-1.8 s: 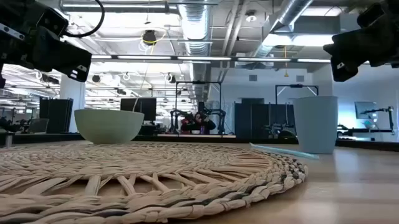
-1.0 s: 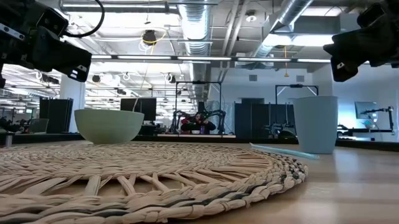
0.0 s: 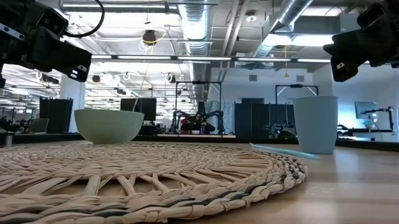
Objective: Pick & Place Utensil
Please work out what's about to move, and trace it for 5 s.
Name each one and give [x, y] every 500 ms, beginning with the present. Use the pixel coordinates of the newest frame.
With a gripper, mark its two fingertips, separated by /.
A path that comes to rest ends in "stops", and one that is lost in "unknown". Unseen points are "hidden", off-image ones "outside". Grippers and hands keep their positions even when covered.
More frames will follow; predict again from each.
pale green bowl: [109, 126] [109, 126] [109, 126] [109, 126] [109, 126] [109, 126] [109, 126] [109, 126] [109, 126] [110, 126] [124, 108]
robot's left gripper: [89, 61]/[87, 60] [89, 61]/[87, 60] [89, 61]/[87, 60] [89, 61]/[87, 60] [89, 61]/[87, 60] [90, 57]/[88, 55] [106, 65]/[104, 63] [130, 74]/[127, 71] [123, 106]/[122, 105] [118, 124]/[117, 125] [137, 99]/[137, 99]
robot's right gripper: [332, 41]/[325, 47] [332, 41]/[325, 47] [332, 41]/[325, 47] [332, 41]/[325, 47] [332, 41]/[325, 47] [332, 41]/[325, 47] [332, 41]/[324, 47] [332, 9]/[325, 14] [319, 13]/[315, 18] [316, 23]/[312, 28] [316, 24]/[312, 28]

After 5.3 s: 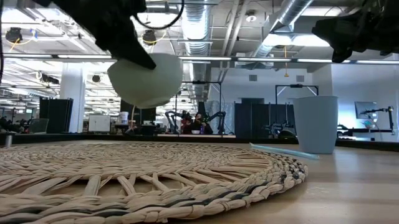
pale green bowl: [145, 80] [141, 62] [125, 73] [108, 84] [92, 96] [92, 99] stops
robot's left gripper: [155, 70]/[155, 70] [133, 46]/[132, 45] [81, 62]/[81, 62] [67, 71]/[63, 70] [73, 72]/[59, 65] [102, 10]/outside outside [91, 9]/outside [16, 74]/[15, 69] outside outside
robot's right gripper: [316, 23]/[312, 28] [316, 24]/[312, 29] [315, 26]/[312, 31] [315, 27]/[312, 33] [315, 32]/[311, 37] [314, 34]/[311, 39] [314, 35]/[311, 41] [314, 35]/[311, 41] [314, 36]/[311, 41] [314, 39]/[310, 44] [314, 42]/[310, 47]

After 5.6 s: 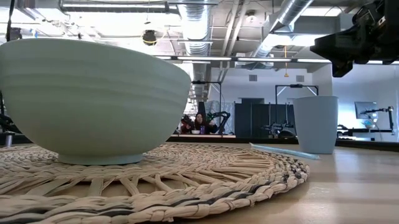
robot's right gripper: [314, 42]/[310, 47] [314, 43]/[310, 48] [314, 43]/[310, 48] [314, 43]/[310, 48] [314, 43]/[310, 48] [314, 54]/[311, 59] [314, 54]/[311, 59] [314, 53]/[310, 57] [314, 53]/[310, 57] [314, 53]/[310, 57] [313, 45]/[310, 50]

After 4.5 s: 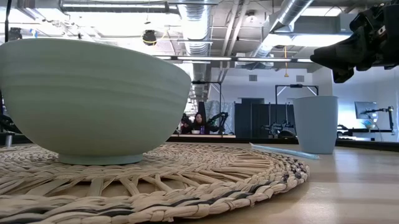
pale green bowl: [94, 100] [94, 100] [94, 100] [94, 100] [94, 100] [97, 100] [110, 100] stops
round woven placemat: [123, 177] [123, 177] [123, 177] [123, 177] [123, 177] [127, 178] [146, 181] stops
robot's left gripper: outside outside outside outside outside outside outside outside [13, 33]/[14, 32] [133, 7]/[134, 6] outside
robot's right gripper: [314, 53]/[310, 57] [313, 45]/[310, 50] [313, 44]/[310, 48] [314, 44]/[310, 48] [314, 43]/[310, 47] [314, 43]/[310, 47] [314, 43]/[310, 47] [314, 44]/[310, 48] [314, 45]/[310, 49] [314, 38]/[310, 43] [315, 39]/[315, 39]

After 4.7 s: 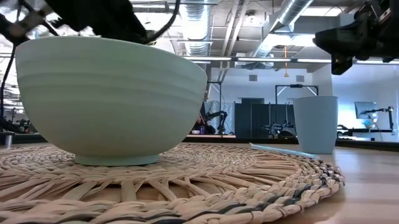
pale green bowl: [110, 100] [110, 100] [116, 100] [118, 102] [114, 97] [111, 94] [112, 97] [113, 100] stops
dark brown utensil: [103, 28] [87, 38] [104, 39] [86, 39] [61, 42] [50, 44] [57, 43] [63, 41] [67, 41] stops
robot's left gripper: outside [85, 25]/[89, 23] [106, 41]/[110, 40] [87, 28]/[91, 27] [54, 33]/[59, 31] [48, 45]/[53, 43] [47, 41]/[66, 37] [84, 29]/[105, 19] [151, 4]/outside [179, 3]/outside [160, 33]/[154, 24]
robot's right gripper: [316, 35]/[313, 39] [315, 26]/[315, 26] [298, 17]/[298, 17] [233, 20]/[233, 20] [180, 56]/[180, 56] [182, 74]/[182, 74] [185, 77]/[185, 77] [184, 75]/[184, 75] [191, 55]/[191, 55] [239, 16]/[239, 16] [327, 47]/[323, 54]

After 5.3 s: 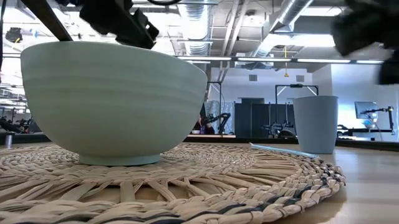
iridescent metal spoon: hidden hidden hidden hidden hidden [397, 146] [395, 145] [370, 123] [281, 34] [246, 34] [211, 34]
robot's left gripper: [151, 50]/[144, 44] [154, 51]/[146, 48] [161, 56]/[155, 52] [160, 56]/[154, 51] [160, 56]/[154, 51] [160, 56]/[154, 51] [160, 56]/[154, 51] [158, 55]/[152, 50] [135, 60]/[124, 53] [87, 57]/[66, 50] [92, 81]/[74, 77]
robot's right gripper: outside outside outside outside outside outside outside outside [351, 31]/[351, 31] outside outside

